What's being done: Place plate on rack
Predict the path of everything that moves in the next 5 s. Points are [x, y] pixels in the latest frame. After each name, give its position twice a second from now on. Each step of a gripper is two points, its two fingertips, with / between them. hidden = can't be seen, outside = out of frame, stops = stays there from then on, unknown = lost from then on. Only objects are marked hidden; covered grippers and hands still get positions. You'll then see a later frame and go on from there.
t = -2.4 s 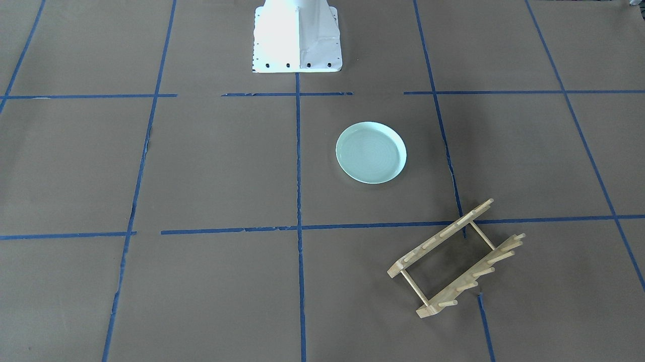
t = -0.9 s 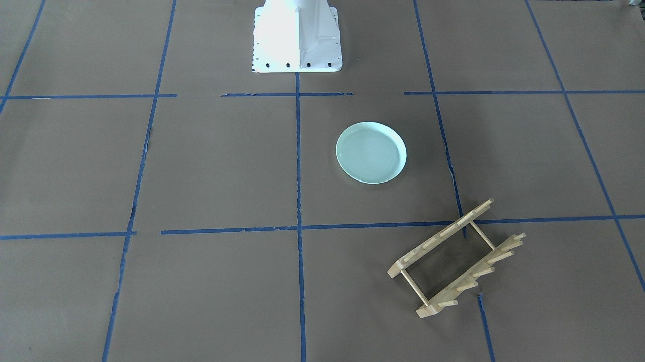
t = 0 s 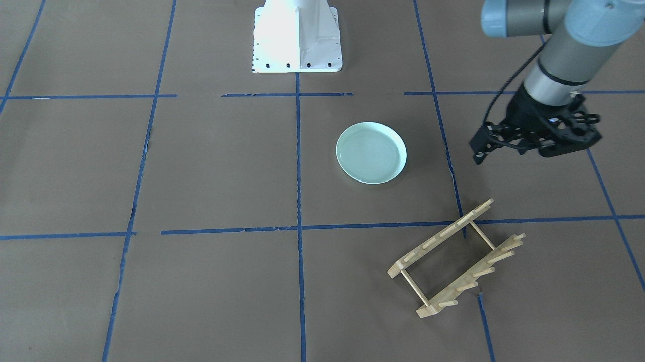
pale green plate: [371, 153] [371, 153] [371, 153] [371, 153] [371, 153] [372, 152] [378, 148] [385, 144] [403, 145] [442, 162] [492, 199]
robot's left gripper: [519, 152]/[479, 161] [424, 156]/[388, 169] [381, 165]/[349, 181] [361, 163]/[339, 176] [352, 164]/[342, 170] [349, 163]/[339, 168] [350, 163]/[343, 167] [349, 164]/[348, 164] [364, 146]/[363, 146] [416, 151]/[415, 151] [475, 181]/[475, 181]

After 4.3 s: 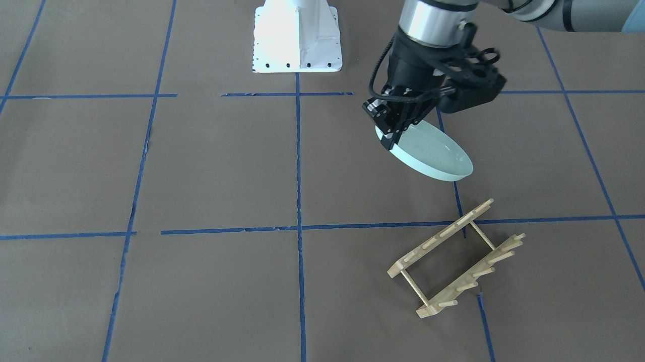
pale green plate: [424, 149] [474, 186] [487, 218] [479, 247] [473, 262] [470, 263] [466, 263] [460, 262] [454, 261] [447, 260] [446, 265]
robot's left gripper: [389, 146]/[388, 147] [466, 164]/[465, 164] [482, 219]/[482, 219] [459, 234]/[458, 233] [474, 233]/[474, 232] [469, 239]/[468, 238] [457, 241]/[456, 241] [456, 244]/[456, 243] [451, 245]/[451, 245] [447, 244]/[445, 243] [457, 245]/[445, 235]

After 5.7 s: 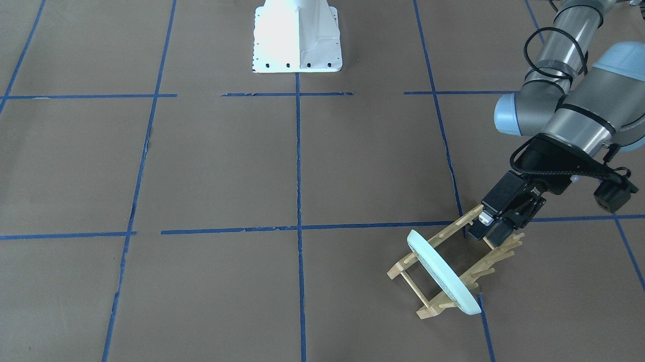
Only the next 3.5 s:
robot's left gripper: [492, 244]/[473, 237] [567, 233]/[523, 232] outside outside outside outside outside outside

